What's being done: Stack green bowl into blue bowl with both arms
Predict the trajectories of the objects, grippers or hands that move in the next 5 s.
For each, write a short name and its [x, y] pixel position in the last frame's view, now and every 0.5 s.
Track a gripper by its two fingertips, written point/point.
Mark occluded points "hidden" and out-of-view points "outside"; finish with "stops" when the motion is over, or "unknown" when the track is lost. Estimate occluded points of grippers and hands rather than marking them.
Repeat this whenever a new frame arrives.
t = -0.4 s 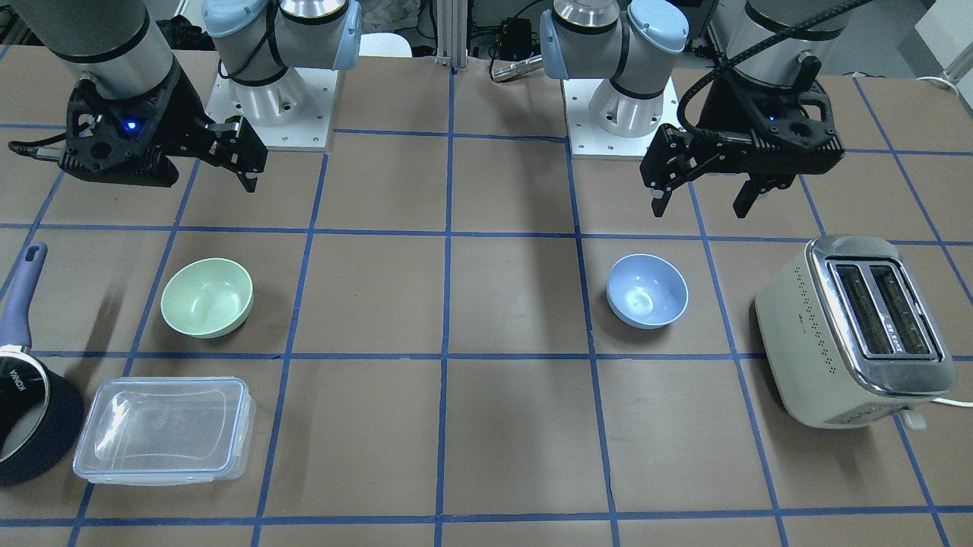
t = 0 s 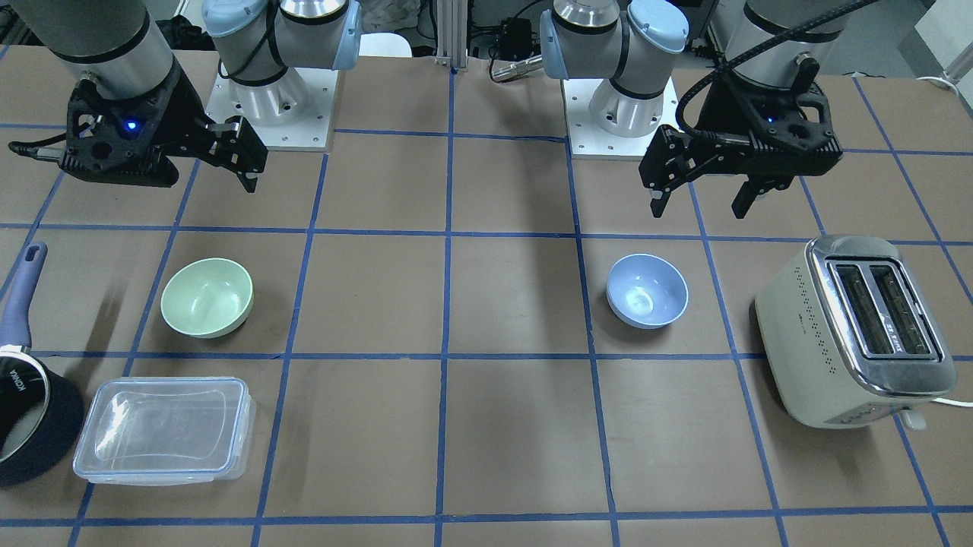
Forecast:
green bowl: [207, 298] [207, 298] [207, 298] [207, 298] [207, 298] [207, 298] [207, 298] [207, 298] [207, 298] [193, 300] [179, 302]
blue bowl: [646, 292] [646, 292] [646, 292] [646, 292] [646, 292] [645, 294] [640, 299] [570, 315] [493, 332] [453, 344] [439, 352]
robot's left gripper: [733, 214]/[658, 213] [732, 214]/[657, 213] [727, 216]/[653, 215] [679, 241]/[617, 241] [631, 267]/[581, 267] [616, 283]/[583, 282] [602, 296]/[598, 296] [518, 311]/[514, 311] [435, 332]/[432, 332] [418, 347]/[406, 348] [488, 345]/[432, 345]
robot's right gripper: [251, 187]/[176, 182] [250, 186]/[175, 181] [250, 186]/[175, 181] [249, 185]/[174, 180] [243, 187]/[167, 181] [176, 217]/[103, 211] [136, 284]/[75, 274] [180, 306]/[129, 298] [193, 309]/[157, 304] [170, 308]/[167, 307] [138, 299]/[136, 299]

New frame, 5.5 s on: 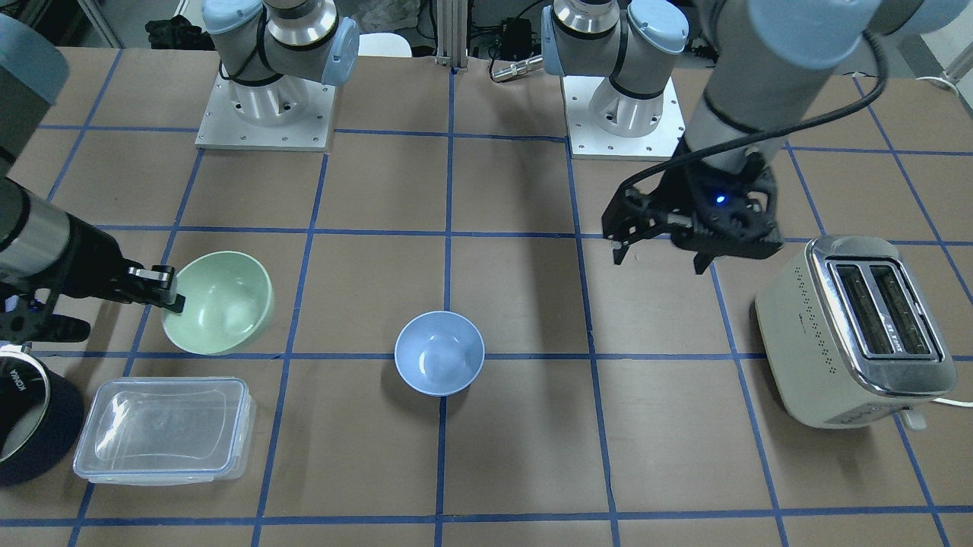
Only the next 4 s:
green bowl: [217, 302] [348, 322] [394, 328] [424, 332] [438, 337] [438, 343] stops
robot's left gripper: [690, 268]/[616, 261] [739, 214]/[662, 209] [760, 204]/[681, 203] [757, 206]/[678, 205] stops
robot's right gripper: [181, 306]/[179, 306] [310, 325]/[307, 324] [385, 316]/[382, 316] [394, 329]/[391, 329] [397, 333]/[389, 333] [391, 322]/[334, 319] [294, 268]/[226, 253] [244, 214]/[173, 193] [258, 198]/[185, 184]

